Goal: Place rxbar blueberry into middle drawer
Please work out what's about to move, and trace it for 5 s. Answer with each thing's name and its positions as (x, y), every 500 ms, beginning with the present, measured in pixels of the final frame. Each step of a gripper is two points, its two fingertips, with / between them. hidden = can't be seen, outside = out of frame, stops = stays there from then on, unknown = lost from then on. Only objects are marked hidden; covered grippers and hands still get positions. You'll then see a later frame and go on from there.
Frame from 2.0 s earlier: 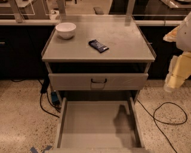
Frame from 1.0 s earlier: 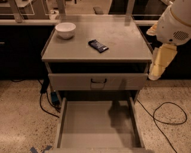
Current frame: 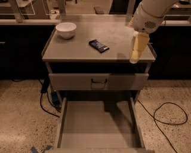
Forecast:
robot gripper with yellow fingers: (133, 62)/(128, 26) (129, 60)/(125, 27) (128, 60)/(125, 26) (119, 58)/(123, 27) (115, 56)/(122, 27) (113, 56)/(121, 27) (110, 55)/(118, 28) (106, 54)/(113, 30) (106, 55)/(113, 30) (101, 55)/(109, 32) (101, 54)/(109, 32)

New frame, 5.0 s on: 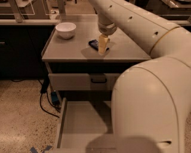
robot gripper with yellow fingers: (101, 54)/(109, 32) (101, 54)/(109, 32) (99, 54)/(107, 33) (96, 54)/(106, 33) (95, 52)/(105, 32) (92, 52)/(103, 32) (88, 52)/(98, 33) (88, 52)/(98, 33) (87, 51)/(101, 33) (86, 51)/(105, 34) (86, 52)/(107, 37)

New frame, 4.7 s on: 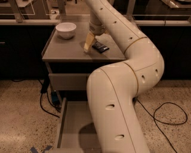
dark blue rxbar blueberry bar: (99, 46) (99, 46) (99, 46) (99, 46) (99, 46) (99, 46) (98, 48) (97, 49) (96, 46) (94, 42) (93, 38)
robot gripper with yellow fingers: (86, 52)/(106, 35) (85, 52)/(107, 37) (85, 52)/(106, 39) (85, 52)/(105, 41) (86, 52)/(104, 43) (86, 52)/(104, 43) (88, 51)/(100, 44) (90, 49)/(96, 44) (89, 45)/(94, 41) (87, 41)/(92, 36) (85, 36)/(90, 31)

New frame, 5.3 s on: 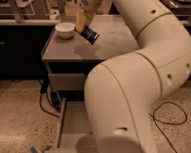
dark blue rxbar blueberry bar: (87, 33) (88, 32) (85, 35) (81, 38) (75, 44) (67, 51) (71, 56) (85, 72) (92, 83) (94, 92) (95, 104)
robot gripper with yellow fingers: (79, 32)/(84, 27) (79, 31)/(85, 25) (76, 33)/(82, 27) (72, 36)/(78, 31) (64, 42)/(71, 36) (55, 49)/(62, 42) (59, 55)/(66, 48) (75, 70)/(82, 65) (82, 81)/(88, 76) (85, 90)/(90, 85) (87, 103)/(92, 97)

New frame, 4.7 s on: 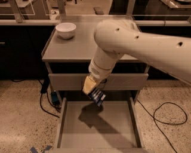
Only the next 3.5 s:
dark blue rxbar blueberry bar: (94, 94) (95, 109) (96, 123) (96, 130) (95, 129) (97, 127) hidden hidden
robot gripper with yellow fingers: (85, 93)/(91, 88) (87, 108)/(93, 102) (89, 122)/(94, 117) (90, 130)/(94, 125) (89, 130)/(94, 124) (91, 127)/(96, 122) (93, 124)/(97, 120) (92, 124)/(99, 118)

